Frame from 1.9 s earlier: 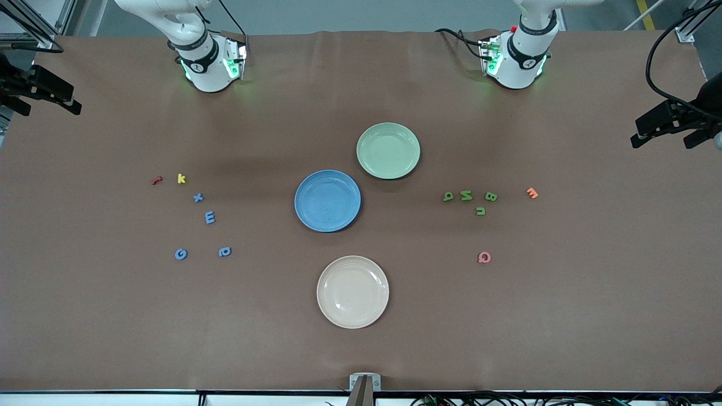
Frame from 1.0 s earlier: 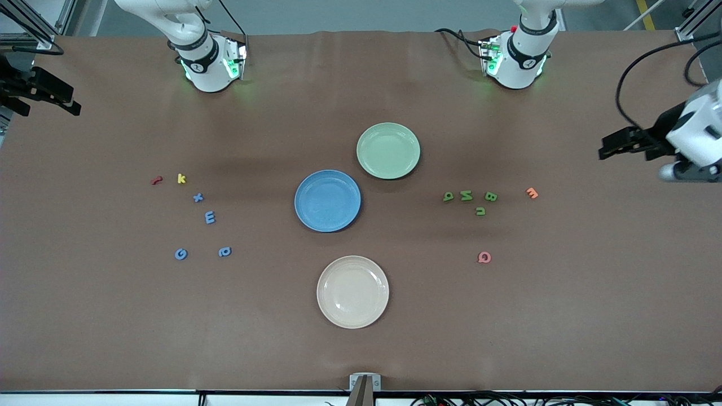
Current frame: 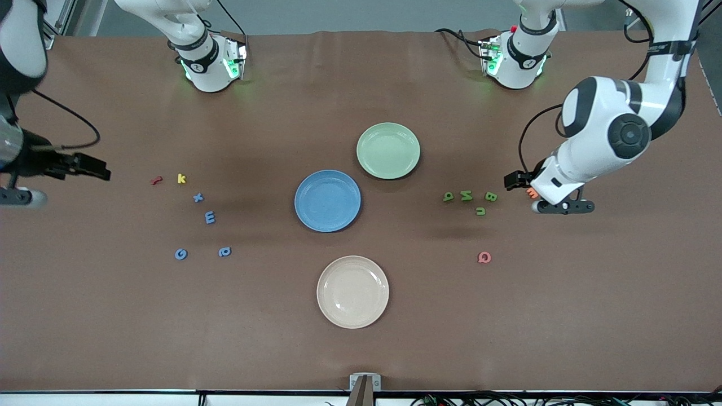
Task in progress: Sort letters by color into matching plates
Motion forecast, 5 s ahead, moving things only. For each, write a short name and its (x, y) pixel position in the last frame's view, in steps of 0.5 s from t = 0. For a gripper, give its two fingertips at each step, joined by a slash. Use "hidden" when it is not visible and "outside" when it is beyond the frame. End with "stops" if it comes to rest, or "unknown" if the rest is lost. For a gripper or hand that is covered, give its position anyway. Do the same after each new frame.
blue letter E: (210, 217) (210, 217) (210, 217) (210, 217) (210, 217) (210, 217) (210, 217) hidden hidden hidden (314, 189)
robot's left gripper: (508, 189)/(541, 188) (488, 194)/(518, 195) (481, 193)/(510, 195) (481, 195)/(505, 197) (482, 197)/(500, 198) (486, 198)/(497, 198) (491, 188)/(502, 189) (458, 177)/(470, 176) (410, 166)/(422, 164) (389, 157)/(400, 155) (381, 150)/(392, 147)
robot's right gripper: (68, 177)/(109, 177) (126, 203)/(160, 205) (177, 203)/(203, 204) (191, 210)/(215, 210) (196, 216)/(220, 217) (200, 218)/(220, 218) (205, 219)/(213, 219) (220, 213)/(229, 214) (288, 190)/(296, 192) (309, 189)/(318, 193) (285, 196)/(309, 206)

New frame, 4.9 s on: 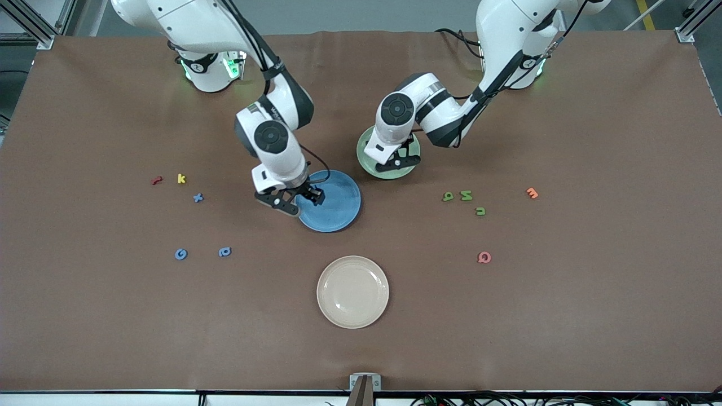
blue lowercase letter g: (224, 251) (224, 251) (224, 251) (224, 251) hidden hidden hidden hidden hidden hidden (319, 210)
robot's left gripper: (382, 151)/(393, 148) (377, 152)/(401, 147) (403, 175)/(432, 168) (430, 195)/(459, 187) (434, 204)/(461, 195) (433, 203)/(459, 195) (433, 203)/(453, 196) (437, 203)/(450, 198) (439, 203)/(450, 199) (430, 193)/(441, 189) (406, 168)/(417, 164)
robot's right gripper: (293, 194)/(315, 203) (228, 223)/(256, 229) (213, 242)/(234, 243) (212, 252)/(232, 253) (214, 255)/(233, 255) (215, 255)/(233, 255) (216, 255)/(231, 255) (218, 253)/(229, 253) (257, 235)/(268, 238) (305, 210)/(315, 216) (292, 204)/(318, 216)

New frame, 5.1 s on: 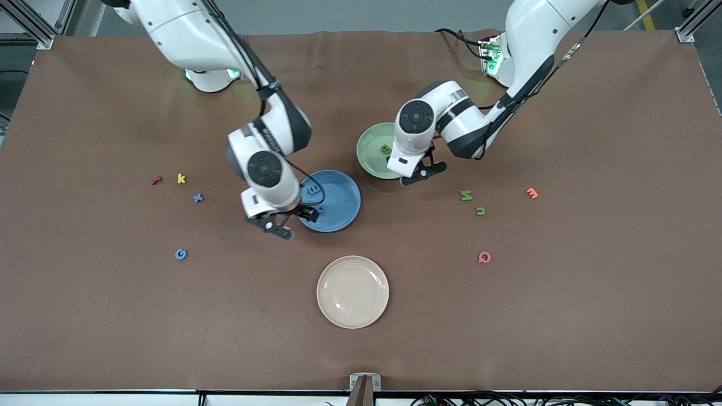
blue capital letter G: (180, 254) hidden hidden hidden (180, 254) (182, 253) (188, 251) hidden hidden hidden (329, 206)
robot's left gripper: (404, 165)/(414, 161) (400, 157)/(410, 153) (395, 158)/(411, 152) (401, 173)/(428, 164) (432, 194)/(460, 186) (453, 201)/(481, 193) (454, 202)/(481, 196) (454, 202)/(479, 196) (456, 201)/(473, 198) (460, 201)/(470, 199) (454, 200)/(463, 197)
robot's right gripper: (283, 206)/(310, 217) (206, 239)/(236, 245) (163, 257)/(189, 257) (161, 261)/(185, 260) (168, 256)/(191, 255) (174, 255)/(187, 255) (180, 252)/(191, 252) (246, 230)/(257, 233) (313, 198)/(323, 203) (308, 193)/(330, 205) (246, 204)/(275, 213)

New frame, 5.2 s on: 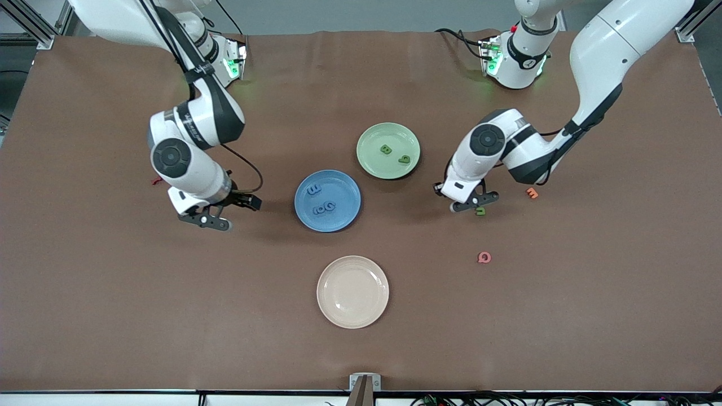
blue letter x: hidden (197, 197) (197, 197) (197, 197) (197, 197) hidden hidden hidden hidden hidden (331, 195)
robot's left gripper: (445, 194)/(455, 191) (415, 169)/(425, 166) (399, 151)/(409, 148) (395, 154)/(418, 147) (418, 175)/(446, 168) (450, 197)/(478, 190) (475, 211)/(504, 204) (474, 215)/(502, 208) (470, 216)/(497, 210) (467, 217)/(493, 211) (472, 217)/(486, 214)
robot's right gripper: (224, 200)/(254, 207) (192, 198)/(221, 200) (173, 200)/(201, 201) (185, 200)/(210, 200) (190, 200)/(208, 200) (195, 200)/(204, 200) (204, 199)/(213, 199) (260, 193)/(269, 195) (314, 186)/(323, 191) (313, 187)/(334, 199) (270, 207)/(299, 217)

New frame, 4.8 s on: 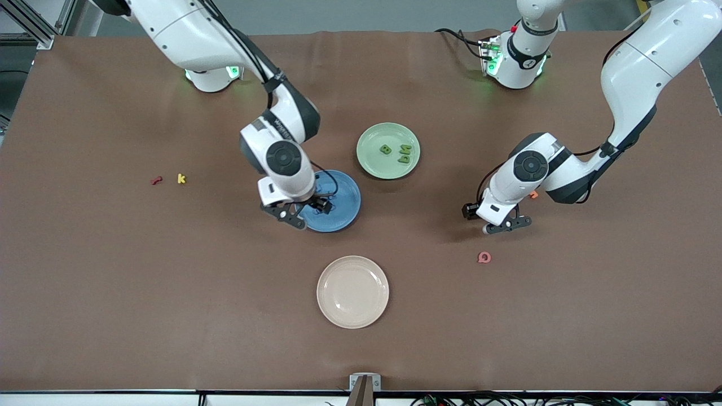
robot's left gripper: (470, 217)/(490, 212) (475, 217)/(483, 216) (472, 217)/(479, 215) (440, 196)/(448, 193) (394, 170)/(402, 168) (380, 156)/(387, 154) (375, 156)/(382, 153) (368, 156)/(381, 151) (365, 168)/(391, 158) (376, 191)/(402, 178) (404, 202)/(433, 192)
robot's right gripper: (296, 195)/(322, 209) (225, 209)/(257, 216) (147, 196)/(185, 198) (87, 175)/(129, 179) (64, 168)/(109, 173) (70, 157)/(115, 160) (69, 138)/(114, 141) (55, 136)/(101, 137) (46, 122)/(93, 123) (32, 104)/(80, 104) (35, 107)/(83, 106)

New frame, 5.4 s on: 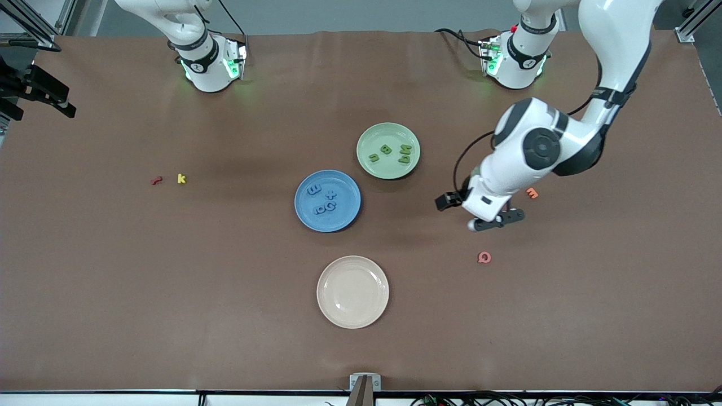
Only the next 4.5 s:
robot's left gripper: (441, 208)/(470, 201) (504, 217)/(535, 211) (571, 221)/(602, 214) (629, 189)/(666, 183) (651, 169)/(693, 163) (651, 168)/(693, 163) (652, 163)/(695, 158) (644, 159)/(687, 156) (641, 150)/(686, 146) (648, 150)/(693, 146)
robot's right gripper: (24, 117)/(73, 114) (27, 121)/(75, 119) (29, 122)/(77, 121) (32, 120)/(79, 119) (33, 123)/(80, 121) (29, 126)/(76, 125) stops

